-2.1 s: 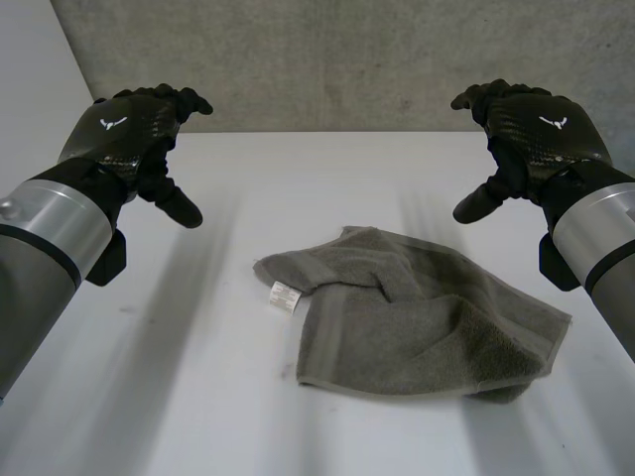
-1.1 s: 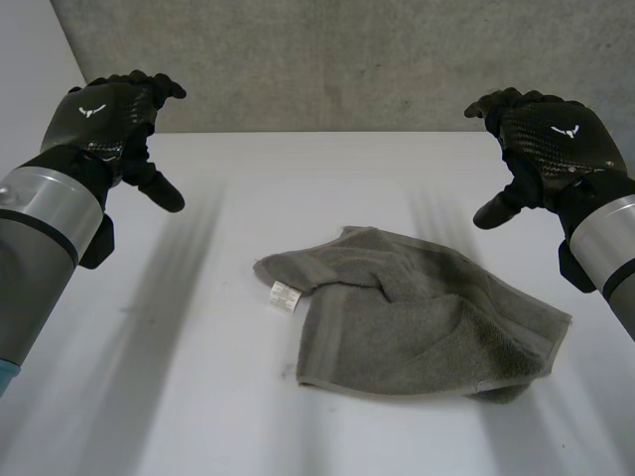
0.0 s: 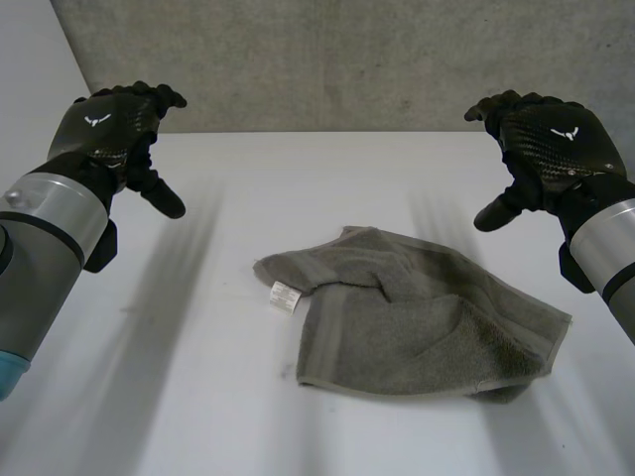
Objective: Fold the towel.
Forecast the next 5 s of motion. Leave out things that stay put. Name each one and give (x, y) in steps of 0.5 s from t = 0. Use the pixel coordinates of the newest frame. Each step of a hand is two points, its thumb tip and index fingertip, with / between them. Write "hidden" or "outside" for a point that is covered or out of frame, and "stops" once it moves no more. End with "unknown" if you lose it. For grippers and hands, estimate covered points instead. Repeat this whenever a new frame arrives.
grey towel: (413, 314) (413, 314) (413, 314) (391, 302) (364, 287) (331, 267) (291, 241) (259, 259) (274, 262) (275, 254) (282, 256)
left hand: (179, 212)/(184, 104) (254, 290)/(278, 192) (330, 367)/(373, 279) (304, 335)/(341, 266) (252, 276)/(277, 228) (211, 233)/(228, 200) (186, 216)/(201, 188) (161, 211)/(180, 187) (197, 220)/(214, 182) (204, 241)/(234, 168) (227, 274)/(248, 212)
right hand: (480, 225)/(467, 117) (504, 304)/(472, 200) (527, 382)/(476, 284) (496, 344)/(446, 269) (451, 276)/(406, 229) (409, 245)/(366, 211) (372, 268)/(325, 227) (336, 296)/(289, 253) (338, 255)/(313, 226) (351, 236)/(330, 209) (358, 245)/(337, 214)

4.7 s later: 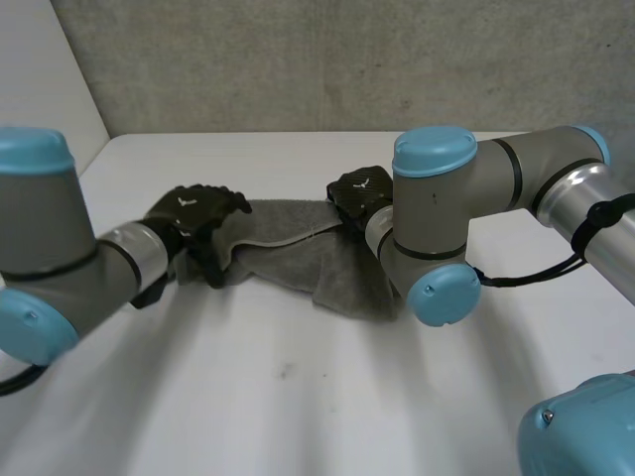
grey towel: (280, 253) (283, 258) (292, 254) (230, 205) (278, 288) (278, 286) (307, 283) (337, 279) (342, 190) (317, 58) (315, 232)
left hand: (217, 284)/(248, 209) (234, 268)/(248, 213) (232, 220)/(244, 196) (122, 131)/(141, 97) (111, 193)/(134, 165) (117, 198)/(139, 173) (129, 222)/(152, 194) (142, 246)/(165, 215) (149, 260)/(173, 228) outside (184, 277)/(208, 254)
right hand: (354, 231)/(334, 205) (360, 254)/(338, 220) (370, 239)/(346, 205) (364, 250)/(316, 195) (371, 288)/(328, 230) (403, 394)/(365, 332) (459, 324)/(425, 277) (516, 253)/(484, 222) (550, 211)/(520, 188) outside (481, 267)/(460, 245)

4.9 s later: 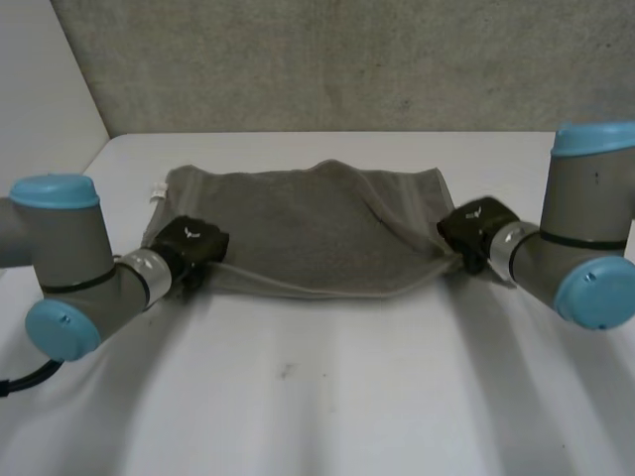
grey towel: (313, 230) (326, 241) (340, 252) (353, 263) (361, 274) (369, 285) (372, 290) (375, 286) (375, 284) (371, 285) (364, 280)
left hand: (195, 282)/(218, 258) (142, 261)/(165, 237) (89, 240)/(112, 217) (36, 219)/(60, 196) (100, 280)/(131, 244) (164, 341)/(203, 292) (191, 360)/(230, 309) (183, 340)/(215, 301) (141, 313)/(169, 286) (109, 287)/(136, 263) (149, 263)/(172, 230)
right hand: (473, 268)/(452, 246) (514, 262)/(491, 241) (555, 257)/(530, 236) (595, 252)/(569, 231) (580, 265)/(555, 244) (565, 278)/(541, 257) (558, 284)/(535, 263) (558, 285)/(535, 263) (569, 304)/(539, 278) (579, 306)/(540, 278) (550, 259)/(517, 232)

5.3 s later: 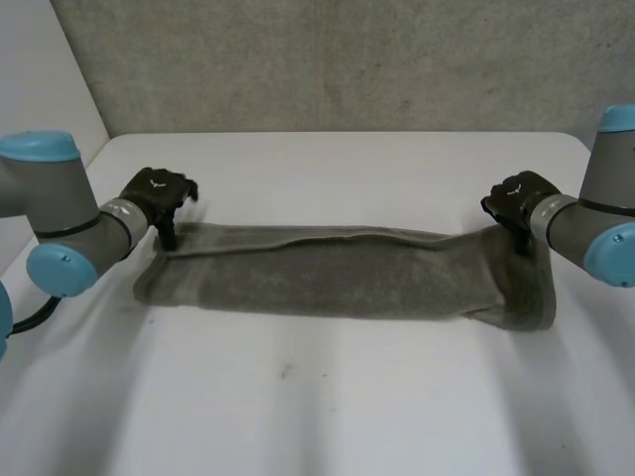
grey towel: (352, 274) (345, 268) (347, 270) (373, 271) (384, 272) (351, 274) (351, 273) (351, 272) (353, 271) (346, 272) (334, 273)
left hand: (170, 246)/(195, 197) (158, 221)/(192, 145) (160, 296)/(201, 213) (158, 296)/(201, 213) (161, 278)/(203, 193) (197, 255)/(239, 170) (262, 271)/(297, 207) (263, 296)/(285, 269) (241, 308)/(273, 258) (241, 309)/(275, 247) (257, 304)/(287, 237)
right hand: (522, 248)/(491, 213) (551, 217)/(520, 147) (545, 313)/(518, 260) (545, 254)/(525, 217) (438, 221)/(414, 184) (303, 296)/(269, 256) (435, 304)/(400, 234) (452, 331)/(418, 260) (458, 306)/(427, 256) (439, 297)/(410, 250) (404, 299)/(375, 244)

